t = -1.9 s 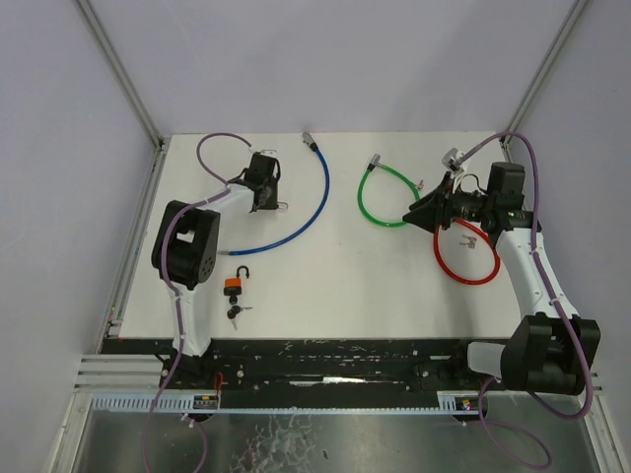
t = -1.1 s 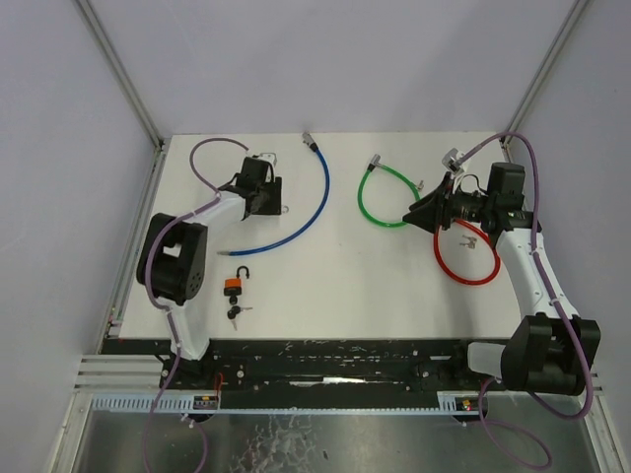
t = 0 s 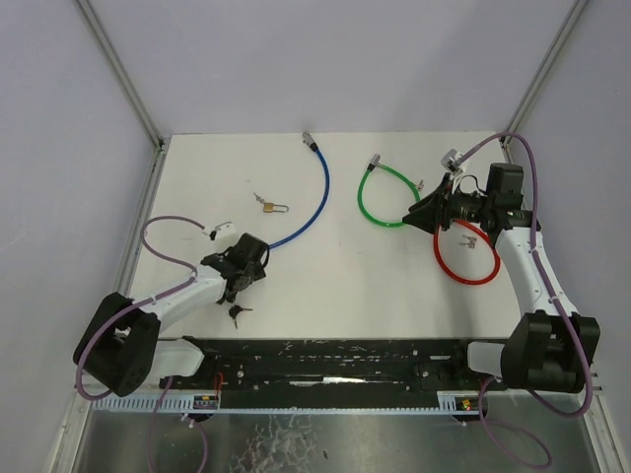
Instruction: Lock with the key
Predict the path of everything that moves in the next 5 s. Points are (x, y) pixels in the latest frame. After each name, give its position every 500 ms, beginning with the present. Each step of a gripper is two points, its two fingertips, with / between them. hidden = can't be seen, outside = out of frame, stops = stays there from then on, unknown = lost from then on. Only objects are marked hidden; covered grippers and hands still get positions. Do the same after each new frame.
orange padlock: hidden hidden hidden hidden hidden (279, 260) (331, 264) (347, 269) (354, 274) (360, 275) (360, 274)
black-headed keys: (237, 311) (237, 306) (237, 305) (237, 305) (241, 301) (273, 288) (317, 282) hidden hidden hidden (343, 291)
robot's left gripper: (228, 281)/(253, 271) (217, 285)/(243, 263) (206, 310)/(223, 279) (212, 302)/(222, 284) (221, 293)/(227, 282) (261, 273)/(271, 266) (330, 259)/(338, 266) (359, 267)/(360, 280) (360, 269)/(362, 282) (359, 265)/(361, 279) (332, 233)/(348, 265)
robot's right gripper: (403, 219)/(408, 209) (402, 219)/(408, 210) (402, 220)/(407, 211) (402, 220)/(407, 211) (402, 220)/(407, 211) (401, 221)/(406, 211) (391, 256)/(391, 227) (378, 281)/(372, 258) (371, 279)/(368, 270) (370, 274)/(370, 274) (368, 268)/(368, 268)

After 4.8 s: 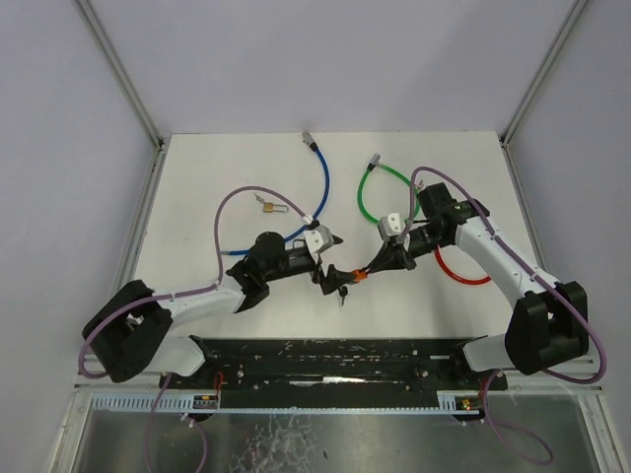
orange padlock: (361, 274) (359, 273) (357, 272) (356, 271) (357, 271) (357, 274) (353, 274) (350, 276) (355, 289) stops
black-headed keys: (343, 291) hidden hidden hidden (341, 285) (336, 290) (334, 287) (332, 287) (336, 297) (337, 304) (339, 306)
robot's left gripper: (344, 241)/(358, 273) (337, 236)/(346, 268) (350, 255)/(358, 285) (356, 264)/(359, 280) (360, 273)/(361, 280) (360, 278)/(360, 286) (355, 274)/(357, 283) (327, 254)/(340, 290) (337, 277)/(344, 305) (345, 284)/(350, 302) (350, 285)/(353, 297)
robot's right gripper: (369, 269)/(369, 269) (367, 265)/(367, 265) (366, 265)/(366, 265) (365, 266)/(365, 266) (365, 266)/(365, 266) (364, 269)/(364, 269) (362, 269)/(362, 269) (359, 269)/(359, 269) (363, 284)/(363, 284) stops

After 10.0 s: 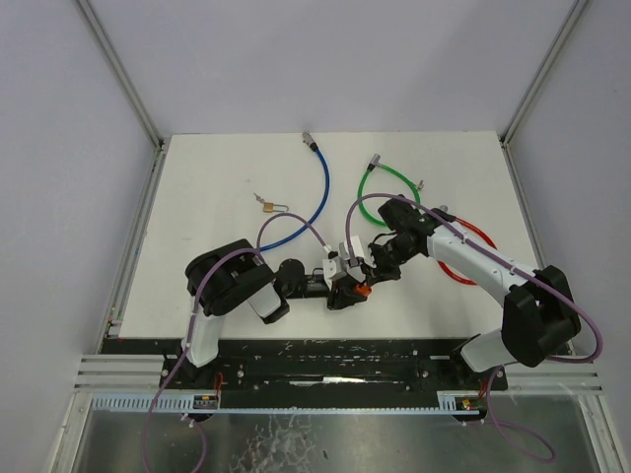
black-headed keys: hidden (350, 300) (347, 298) (344, 296) hidden hidden hidden hidden (337, 294) hidden hidden
robot's left gripper: (365, 286)/(367, 296) (366, 287)/(367, 293) (361, 284)/(363, 291) (359, 280)/(361, 287) (358, 281)/(360, 288) (357, 285)/(359, 292) (357, 285)/(359, 292) (358, 283)/(360, 290) (356, 276)/(361, 295) (358, 287)/(359, 292) (351, 287)/(352, 294)
robot's right gripper: (367, 282)/(367, 282) (367, 283)/(367, 283) (363, 284)/(363, 284) (361, 282)/(361, 282) (360, 281)/(359, 272) (372, 285)/(370, 271) (372, 288)/(370, 280) (372, 283)/(372, 283) (370, 283)/(370, 283) (371, 283)/(371, 283) (364, 286)/(363, 284)

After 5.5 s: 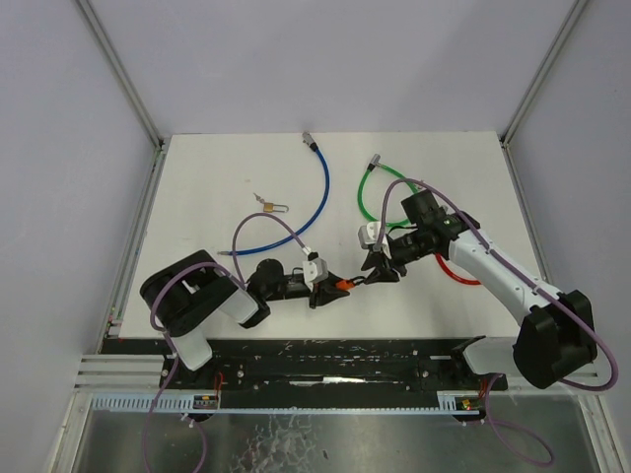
orange padlock: (348, 284) (348, 284) (351, 285) (358, 281) (362, 283) (363, 285) (361, 285) (359, 285) (357, 284) (355, 284) (351, 284)
black-headed keys: hidden hidden (331, 294) (338, 294) (343, 295) (347, 296) (347, 296) (344, 295) (342, 294) (341, 294) hidden
robot's left gripper: (349, 283)/(350, 290) (350, 282)/(351, 289) (348, 270)/(354, 296) (355, 267)/(360, 285) (358, 282)/(360, 289) (360, 286)/(362, 292) (359, 285)/(361, 291) (356, 283)/(358, 290) (355, 282)/(356, 289) (354, 282)/(355, 289) (350, 281)/(351, 288)
robot's right gripper: (365, 282)/(362, 270) (360, 279)/(359, 276) (362, 280)/(362, 280) (366, 275)/(366, 275) (366, 277)/(366, 277) (366, 281)/(366, 281) (365, 282)/(365, 282) (362, 282)/(362, 282) (360, 280)/(360, 280) (358, 282)/(358, 282) (354, 283)/(354, 283)

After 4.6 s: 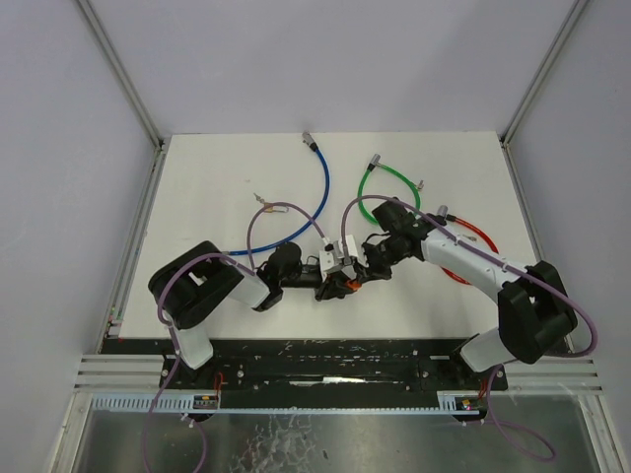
orange padlock: (355, 284) (351, 283) (352, 281) (362, 279) (371, 277) (370, 279) (367, 280) stops
black-headed keys: (340, 294) hidden hidden hidden (367, 289) (364, 289) hidden hidden hidden hidden hidden
robot's left gripper: (353, 282)/(355, 289) (349, 281)/(350, 288) (352, 280)/(353, 286) (373, 270)/(374, 276) (379, 270)/(381, 277) (371, 276)/(373, 282) (369, 277)/(371, 284) stops
robot's right gripper: (356, 282)/(356, 282) (354, 283)/(354, 283) (355, 279)/(355, 279) (372, 269)/(372, 269) (376, 269)/(376, 269) (370, 275)/(370, 275) (367, 277)/(367, 277) stops

